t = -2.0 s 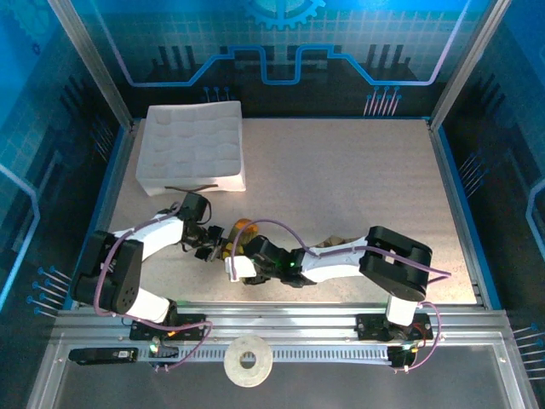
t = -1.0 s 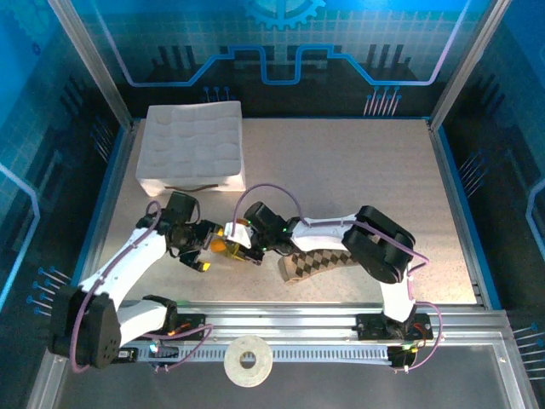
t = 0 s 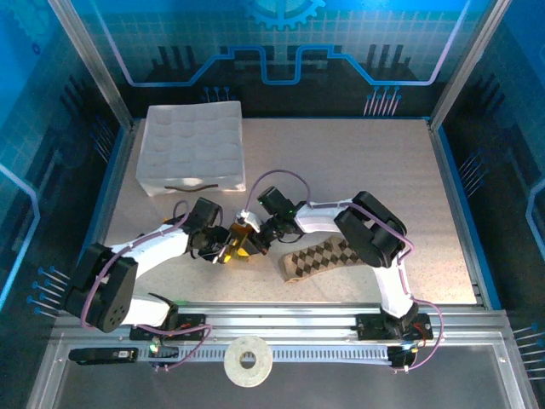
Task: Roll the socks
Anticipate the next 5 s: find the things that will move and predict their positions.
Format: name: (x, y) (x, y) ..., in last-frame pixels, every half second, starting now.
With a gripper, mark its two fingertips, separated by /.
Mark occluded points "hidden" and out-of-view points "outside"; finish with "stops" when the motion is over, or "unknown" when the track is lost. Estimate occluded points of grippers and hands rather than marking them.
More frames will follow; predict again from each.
robot's left gripper: (229, 256)/(235, 247) (229, 258)/(232, 253) (229, 259)/(233, 254) (220, 269)/(232, 247) (214, 254)/(224, 227) (226, 261)/(234, 241) (233, 252)/(240, 239) (234, 252)/(240, 242) (229, 257)/(236, 246) (225, 255)/(233, 243) (218, 251)/(228, 227)
robot's right gripper: (242, 252)/(243, 252) (256, 274)/(260, 255) (239, 267)/(240, 249) (239, 256)/(240, 252) (241, 251)/(242, 248) (242, 246)/(243, 244) (246, 243)/(247, 242) (257, 262)/(263, 246) (247, 256)/(249, 237) (242, 243)/(244, 239) (244, 236)/(244, 235)

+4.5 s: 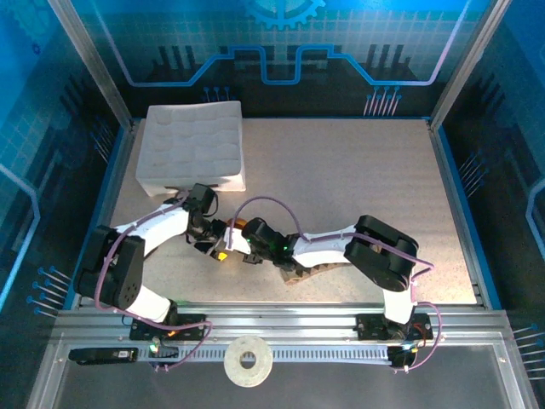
olive and orange sock: (236, 236) (237, 234) (238, 232) (239, 230) (231, 250) (229, 250) (226, 247) (224, 244) (227, 244) (227, 243) (227, 239)
robot's left gripper: (225, 255)/(233, 243) (218, 251)/(228, 227) (228, 246)/(237, 227) (235, 235)/(236, 232) (225, 255)/(227, 252) (225, 253)/(227, 251) (225, 253)/(227, 250) stops
robot's right gripper: (242, 243)/(244, 239) (244, 236)/(244, 235) (245, 234)/(245, 234) (246, 236)/(248, 234) (254, 274)/(260, 258) (236, 266)/(245, 247) (227, 264)/(233, 242) (227, 253)/(231, 237) (238, 262)/(246, 241) (227, 254)/(236, 238) (233, 250)/(235, 247)

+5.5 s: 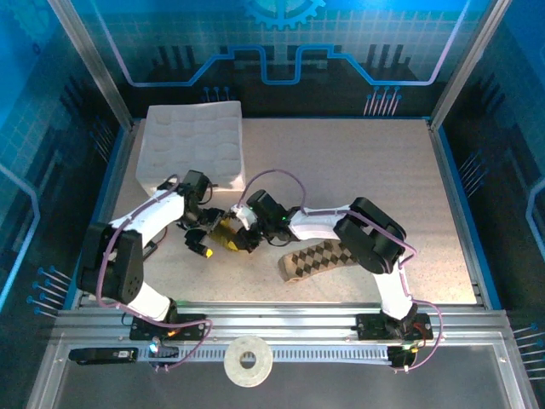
olive and orange sock: (227, 234) (226, 235) (226, 235) (227, 231) (229, 227) (229, 215) (227, 190) (225, 165) (227, 170) stops
robot's left gripper: (211, 251)/(225, 228) (219, 240)/(232, 213) (217, 247)/(233, 223) (222, 246)/(231, 233) (221, 249)/(226, 240) (220, 208)/(226, 199) (212, 153)/(220, 146) (218, 153)/(226, 149) (220, 166)/(228, 162) (210, 167)/(234, 153) (250, 172)/(264, 163)
robot's right gripper: (234, 244)/(235, 243) (235, 245)/(235, 244) (235, 246)/(236, 246) (236, 246)/(237, 245) (233, 251)/(239, 245) (259, 199)/(275, 187) (286, 207)/(305, 193) (307, 207)/(330, 186) (305, 204)/(329, 183) (301, 205)/(326, 186) (331, 198)/(352, 197)

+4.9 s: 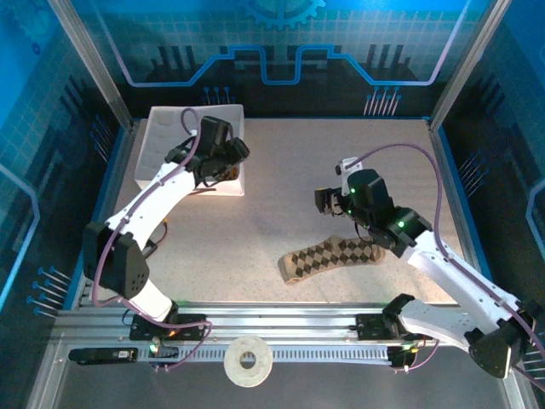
brown argyle sock: (330, 257) (308, 248) (286, 239) (280, 235) (277, 233) (274, 231) (274, 229) stops
robot's left gripper: (227, 164)/(243, 153) (307, 255)/(318, 256) (277, 258)/(288, 255) (261, 254)/(271, 245) (220, 234)/(229, 223) (210, 253)/(218, 242) (211, 253)/(219, 242) (220, 254)/(228, 244) (249, 252)/(254, 244) (257, 252)/(261, 246) (255, 253)/(258, 250)
robot's right gripper: (321, 191)/(344, 186) (347, 237)/(368, 248) (306, 213)/(321, 223) (273, 196)/(290, 196) (268, 274)/(273, 250) (267, 282)/(269, 261) (265, 268)/(265, 267) (264, 256)/(265, 256) (267, 257)/(267, 257) (267, 257)/(267, 256) (274, 265)/(280, 245)

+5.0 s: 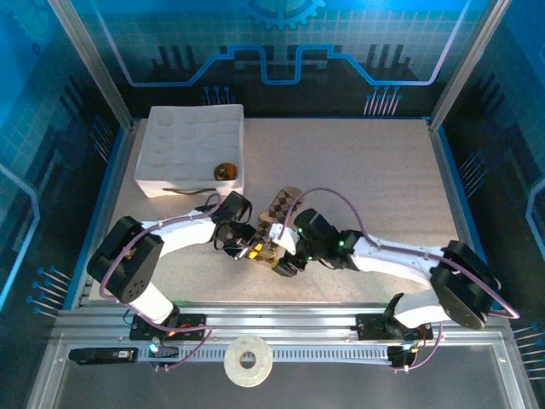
brown argyle sock: (275, 226) (274, 226) (268, 223) (270, 224) (271, 225) (273, 227) (271, 230) (267, 231) (264, 230) stops
robot's left gripper: (255, 253)/(258, 250) (255, 253)/(257, 250) (245, 252)/(253, 242) (228, 248)/(237, 232) (244, 258)/(255, 242) (252, 255)/(254, 253) (245, 265)/(245, 265) (244, 265)/(244, 265) (241, 261)/(244, 257) (236, 259)/(245, 241) (246, 257)/(255, 244)
robot's right gripper: (274, 264)/(280, 245) (271, 270)/(269, 252) (266, 258)/(266, 257) (266, 257)/(266, 257) (266, 255)/(266, 255) (265, 257)/(265, 257) (265, 279)/(268, 259) (259, 276)/(259, 260) (257, 261)/(257, 260) (263, 256)/(263, 255) (263, 252)/(263, 252)

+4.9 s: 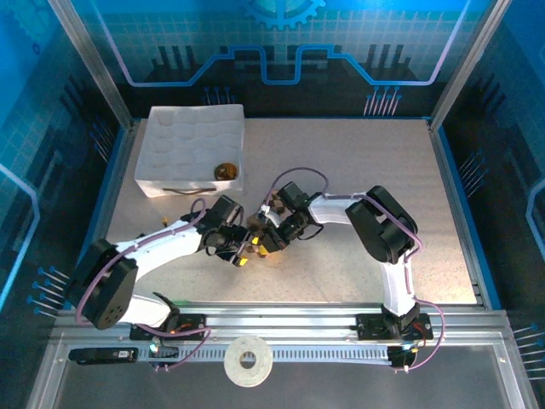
brown argyle sock: (265, 226) (266, 226) (263, 228) (260, 230) (259, 232) (258, 232) (260, 232) stops
robot's left gripper: (246, 258)/(255, 244) (249, 252)/(249, 252) (242, 259)/(243, 258) (241, 261)/(241, 260) (234, 261)/(240, 252) (224, 261)/(234, 243) (239, 259)/(246, 248) (241, 259)/(242, 259) (240, 262)/(240, 262) (233, 263)/(240, 252) (232, 260)/(240, 241)
robot's right gripper: (263, 252)/(263, 251) (263, 254)/(264, 253) (266, 278)/(267, 256) (254, 264)/(253, 255) (252, 258)/(252, 258) (255, 256)/(255, 255) (256, 254)/(256, 254) (265, 269)/(268, 252) (256, 275)/(254, 260) (251, 259)/(251, 259) (256, 253)/(257, 253)

